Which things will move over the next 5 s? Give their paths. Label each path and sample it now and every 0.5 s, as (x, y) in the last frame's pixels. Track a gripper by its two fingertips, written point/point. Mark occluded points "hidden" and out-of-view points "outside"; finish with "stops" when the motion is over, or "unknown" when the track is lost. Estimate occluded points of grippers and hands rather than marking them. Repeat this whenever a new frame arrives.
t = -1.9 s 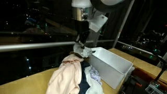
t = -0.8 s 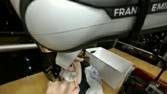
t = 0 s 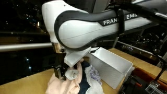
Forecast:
grey sock: (71, 74) (74, 78) (77, 83) (79, 86) (82, 87) (88, 80) (100, 63) (119, 38) (145, 10) hidden (140, 3)
peach cloth: (66, 79) (66, 80) (65, 81) (66, 81) (67, 81) (73, 76) (83, 68) (102, 47) (126, 22) (141, 5) (126, 13)
navy garment: (83, 77) (82, 77) (80, 78) (79, 78) (80, 79) (80, 77) (80, 71) (89, 60) (111, 43) (124, 27) (115, 35)
purple patterned cloth: (95, 75) (95, 76) (95, 77) (95, 78) (95, 80) (93, 82) (87, 83) (98, 69) (118, 49) (135, 29) (120, 37)
off-white towel: (93, 83) (94, 84) (95, 86) (97, 87) (98, 88) (100, 88) (103, 86) (116, 72) (138, 50) (156, 28) (136, 35)
brown plush moose: (79, 57) (78, 59) (77, 61) (76, 62) (77, 62) (77, 61) hidden (76, 65) stops
gripper: (76, 68)/(65, 78) (81, 77)/(71, 87) (81, 83)/(74, 91) (78, 87)/(76, 89) (77, 88)/(77, 88) (82, 85)/(82, 85) (90, 70)/(90, 70) (109, 46)/(109, 46) (132, 23)/(132, 23) (151, 0)/(151, 0) (131, 13)/(131, 13)

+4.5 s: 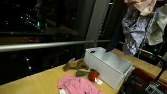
grey sock: hidden (139, 4) (124, 20) (119, 28) (105, 57) (105, 57) (105, 57) hidden hidden hidden hidden
peach cloth: (142, 4) (125, 14) (112, 29) (110, 40) (108, 61) stops
navy garment: (125, 26) (114, 36) (106, 47) (109, 53) (114, 66) stops
purple patterned cloth: (136, 28) (119, 37) (106, 48) (104, 62) hidden hidden hidden hidden hidden hidden hidden
off-white towel: (157, 26) (134, 36) (118, 51) (112, 66) hidden hidden hidden hidden hidden hidden hidden
gripper: (151, 0)/(151, 0) (130, 14)/(130, 14) (117, 27)/(117, 27) (117, 29)/(116, 29) (116, 32)/(114, 33) (98, 43)/(95, 46) (81, 63)/(76, 71) (77, 75)/(72, 84) (74, 85)/outside (72, 93)/outside outside

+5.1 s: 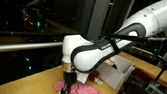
pink cloth: (78, 89) (85, 79) (95, 65) (105, 50) (113, 38) (107, 51) (104, 57) stops
white sock: (61, 92) (72, 84) (83, 68) (95, 52) (105, 37) hidden hidden hidden hidden hidden hidden
gripper: outside (80, 75)/(78, 76) (94, 52)/(93, 53) (111, 34)/(110, 34) (110, 33)/(109, 33) (105, 40)/(102, 41) (96, 45)/(92, 48) (88, 56)/(85, 62) (89, 60)/(88, 67) (89, 69)/(90, 76) (90, 73)/(91, 79)

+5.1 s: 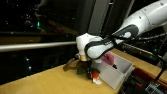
red plush radish with green leaves: (90, 73) (89, 72) (91, 59) (96, 46) (107, 46) (108, 50) (108, 52) stops
gripper: (90, 73)/(91, 79) (89, 75)/(89, 76) (87, 65)/(87, 66) (95, 46)/(94, 47) (105, 46)/(105, 48) (106, 45)/(106, 49) (100, 42)/(100, 47) (89, 43)/(89, 49) (79, 48)/(78, 55) (76, 54)/(75, 60) (75, 60)/(75, 66)

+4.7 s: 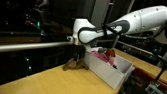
red plush radish with green leaves: (108, 52) (108, 52) (108, 52) (108, 52) (108, 52) (108, 53) (112, 57) (119, 67) hidden hidden hidden
brown plush moose: (76, 65) (75, 65) (74, 64) (74, 56) (80, 48) (90, 46) (103, 50) (116, 59) (122, 67) stops
gripper: (75, 57)/(75, 63) (75, 63)/(75, 68) (74, 65)/(74, 67) (73, 56)/(73, 57) (78, 45)/(78, 46) (88, 45)/(88, 46) (102, 47)/(102, 48) (115, 59)/(115, 60) (125, 70)/(123, 74) (127, 64)/(124, 69) (128, 55)/(126, 60)

